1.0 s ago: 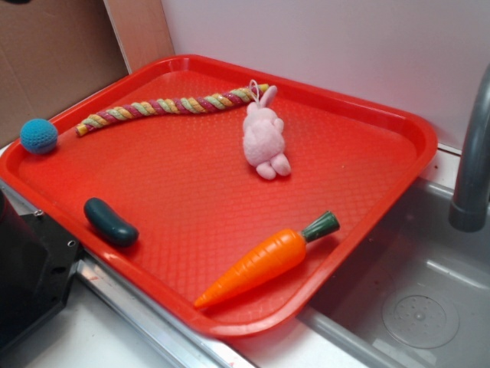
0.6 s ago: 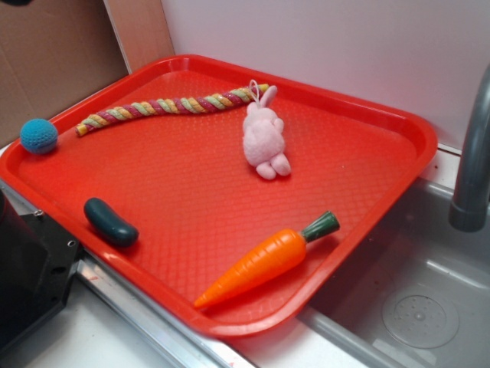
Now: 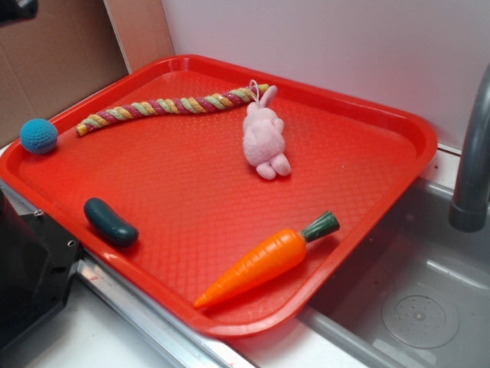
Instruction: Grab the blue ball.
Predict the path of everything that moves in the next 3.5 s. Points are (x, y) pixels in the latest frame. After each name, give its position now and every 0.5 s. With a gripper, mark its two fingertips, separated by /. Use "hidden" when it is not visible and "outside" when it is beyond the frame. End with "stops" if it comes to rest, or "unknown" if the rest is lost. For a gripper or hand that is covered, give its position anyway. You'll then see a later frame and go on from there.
blue crocheted ball: (39, 136) (39, 136) (39, 136) (40, 136) (42, 135) (44, 136) (48, 130) (82, 88)
robot's right gripper: outside/(15, 16) outside/(47, 53) (12, 102)/(71, 81) outside/(54, 98) (4, 137)/(55, 119) (22, 140)/(53, 128) (34, 125)/(58, 118) (78, 86)/(103, 83)

